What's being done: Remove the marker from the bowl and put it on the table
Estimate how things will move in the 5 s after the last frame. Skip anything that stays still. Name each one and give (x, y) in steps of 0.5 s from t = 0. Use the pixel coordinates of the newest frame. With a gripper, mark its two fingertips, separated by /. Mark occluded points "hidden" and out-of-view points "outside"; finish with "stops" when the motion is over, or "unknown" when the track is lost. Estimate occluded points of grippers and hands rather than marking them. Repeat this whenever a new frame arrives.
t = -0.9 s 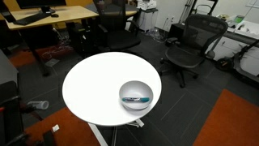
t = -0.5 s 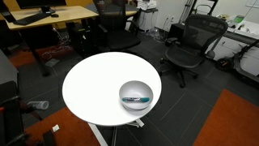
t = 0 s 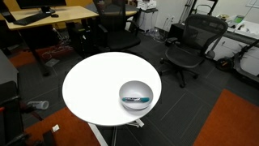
gripper: (13, 20)/(5, 8) (21, 19)/(14, 6) (50, 20)/(46, 6) (80, 31)/(76, 18) (107, 46)/(103, 32) (125, 63)/(121, 48) (136, 78)/(132, 64) (143, 90)/(138, 75) (142, 97)/(138, 83) (141, 102)/(137, 87) (141, 103)/(137, 89)

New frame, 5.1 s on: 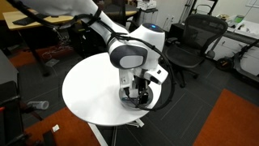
teal marker: (136, 99) (136, 99) (136, 99) (137, 92) (138, 85) (129, 72) (118, 63) (113, 64) (114, 70) (115, 76) (115, 81)
gripper: (141, 103)/(137, 89) (140, 105)/(137, 95) (140, 102)/(139, 99) (141, 99)/(140, 96) (143, 88)/(142, 86) (134, 74)/(134, 71) (123, 64)/(122, 62) (118, 66)/(118, 64) (119, 72)/(118, 70) (119, 77)/(119, 75) (121, 79)/(119, 71)

